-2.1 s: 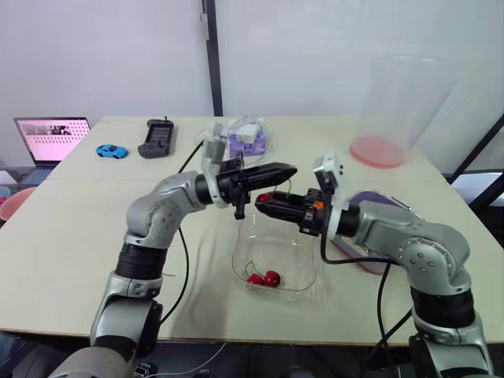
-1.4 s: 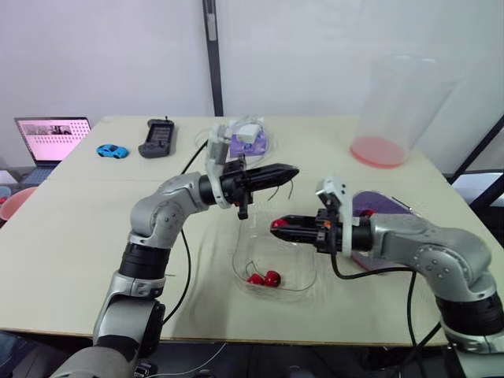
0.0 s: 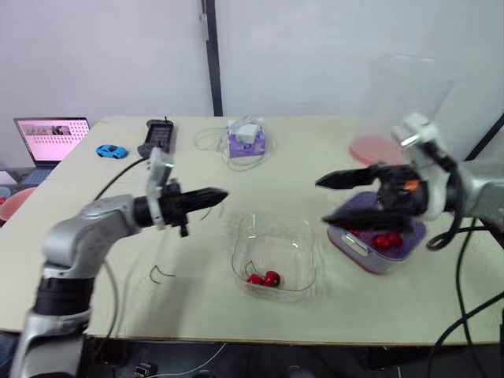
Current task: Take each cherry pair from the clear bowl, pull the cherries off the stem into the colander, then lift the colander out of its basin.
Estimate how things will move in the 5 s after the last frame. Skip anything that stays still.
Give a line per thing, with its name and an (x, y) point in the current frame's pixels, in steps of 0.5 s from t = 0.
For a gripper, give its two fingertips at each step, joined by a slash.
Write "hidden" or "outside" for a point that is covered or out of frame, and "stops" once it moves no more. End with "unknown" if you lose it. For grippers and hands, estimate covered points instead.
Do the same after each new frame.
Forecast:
red cherry: (272, 279) (272, 279) (272, 279) (272, 279) (272, 279) (271, 281) (268, 271) (276, 222) (289, 176) (285, 157) (287, 162)
red cherry: (255, 281) (255, 281) (255, 281) (255, 281) (255, 281) (255, 281) (255, 278) (261, 234) (272, 188) (268, 169) (269, 171)
green cherry stem: (213, 208) (157, 246) (142, 261) stops
green cherry stem: (253, 268) (253, 268) (253, 268) (253, 268) (253, 268) (254, 268) (248, 267) (255, 220) (266, 176) (264, 160) (267, 162)
left gripper: (227, 191)/(228, 194) (169, 231)/(171, 233) (147, 239)/(158, 247) (172, 211)/(183, 232) (198, 200)/(203, 232) (200, 207)/(205, 243) (198, 208)/(205, 244) (200, 172)/(212, 201) (227, 151)/(239, 170) (249, 144)/(265, 160) (262, 149)/(275, 161)
right gripper: (315, 183)/(321, 220) (293, 198)/(298, 239) (294, 196)/(296, 236) (291, 199)/(289, 239) (278, 230)/(277, 263) (268, 261)/(272, 285) (265, 263)/(268, 277) (279, 215)/(276, 228) (290, 169)/(292, 183) (286, 148)/(286, 166) (289, 151)/(285, 174)

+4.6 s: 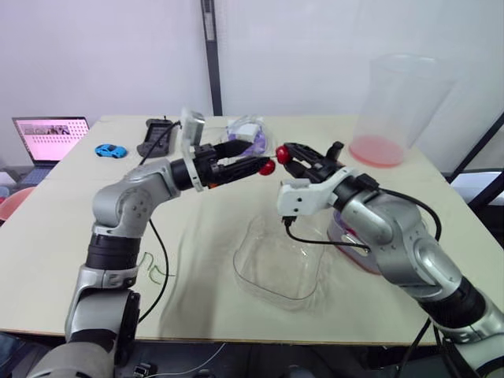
red cherry: (283, 154) (288, 164) (293, 173) (298, 183) (300, 187) (302, 190) (304, 190) (306, 191) (322, 195) (342, 199) (361, 210)
red cherry: (266, 166) (270, 172) (274, 178) (277, 183) (279, 190) (281, 192) stops
green cherry stem: (263, 158) (268, 163) (273, 168) (278, 173) (279, 178) (280, 180) (281, 181) (282, 182) stops
left gripper: (253, 143)/(270, 159) (264, 150)/(276, 161) (275, 156)/(282, 164) (287, 163)/(287, 166) (288, 166)/(289, 170) (289, 168)/(290, 171) (290, 169)/(291, 172) (290, 170)/(292, 173) (290, 171)/(292, 174) stops
right gripper: (284, 145)/(283, 164) (291, 153)/(285, 177) (297, 161)/(287, 190) (303, 169)/(289, 203) (293, 180)/(283, 201) (291, 183)/(283, 202) (295, 180)/(287, 205) (299, 177)/(291, 208) (318, 182)/(309, 208) (341, 189)/(332, 207) (360, 201)/(352, 216)

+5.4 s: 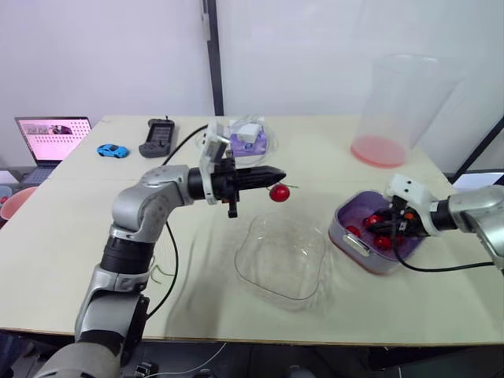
red cherry: (395, 239) (395, 237) (396, 236) (393, 235) (391, 235) (389, 234) (387, 234) (384, 233) hidden (383, 233) (383, 233)
red cherry: (376, 221) (381, 233) (386, 244) stops
red cherry: (280, 193) (282, 192) (285, 191) (286, 189) (306, 213) (358, 189) (355, 203) (352, 218) stops
red cherry: (351, 232) (357, 236) (363, 240) hidden hidden (346, 231) (349, 231) (351, 231) hidden (352, 232) (352, 232)
green cherry stem: (282, 184) (285, 183) (287, 182) (289, 183) (291, 186) (286, 185) (262, 193) (237, 202) (177, 243) (156, 254) (153, 255)
left gripper: (285, 172)/(286, 175) (287, 171)/(289, 174) (290, 169)/(291, 172) (291, 170)/(292, 173) (293, 173)/(295, 176) (287, 173)/(288, 176) (263, 182)/(264, 184) (239, 190)/(240, 193) (180, 233)/(182, 235) (146, 228)/(161, 238) (169, 208)/(177, 231)
right gripper: (373, 213)/(366, 228) (329, 195)/(321, 218) (285, 176)/(275, 208) (284, 181)/(272, 196) (303, 206)/(293, 220) (356, 181)/(344, 194) (350, 184)/(346, 209) (345, 186)/(348, 224) (322, 188)/(328, 231) (318, 182)/(322, 223) (364, 193)/(360, 230)

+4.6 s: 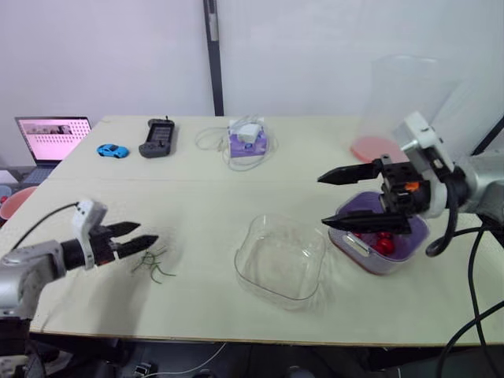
left gripper: (141, 224)/(159, 236) (176, 204)/(181, 230) (201, 192)/(199, 226) (210, 192)/(209, 226) (211, 192)/(214, 226) (211, 193)/(217, 226) (210, 197)/(216, 231) (211, 208)/(214, 243) (216, 217)/(216, 253) (220, 218)/(220, 254) (221, 217)/(222, 253)
right gripper: (317, 180)/(321, 221) (375, 197)/(370, 233) (413, 210)/(400, 243) (421, 218)/(402, 252) (382, 224)/(370, 247) (352, 229)/(344, 243) (353, 233)/(346, 244) (357, 232)/(351, 241) (372, 225)/(367, 234) (372, 222)/(364, 236) (361, 232)/(353, 249)

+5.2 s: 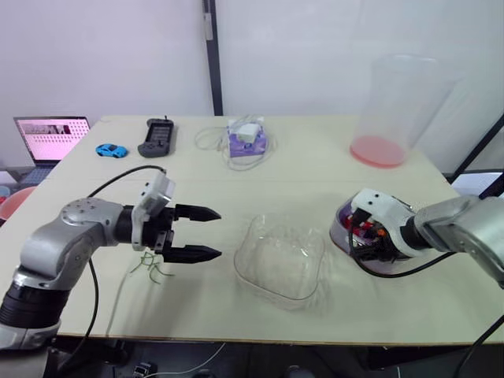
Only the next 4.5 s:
red cherry: (351, 221) (351, 221) (356, 212) (362, 201) (363, 197) (364, 199) (365, 201) (344, 199) (317, 197) (290, 194)
red cherry: (365, 224) (365, 224) (371, 215) (379, 205) (381, 202) (382, 203) (384, 206) hidden hidden hidden
red cherry: (356, 231) (354, 230) (360, 220) (368, 207) (369, 203) (369, 204) (371, 207) (346, 205) (314, 202) (283, 200)
purple colander: (377, 228) (378, 228) (383, 220) (389, 211) (390, 207) (391, 209) (391, 211) (365, 206) (333, 199) (300, 193)
left gripper: (221, 217)/(222, 253) (220, 211)/(222, 247) (223, 208)/(225, 243) (226, 204)/(228, 239) (226, 203)/(229, 237) (225, 201)/(229, 235) (226, 199)/(230, 233) (209, 198)/(218, 229) (188, 197)/(204, 226) (166, 196)/(190, 222)
right gripper: (358, 239)/(350, 254) (357, 240)/(351, 248) (364, 232)/(359, 240) (374, 222)/(368, 230) (376, 219)/(371, 228) (374, 222)/(368, 230) (376, 225)/(370, 233) (355, 221)/(349, 228) (328, 215)/(323, 223) (301, 209)/(297, 217)

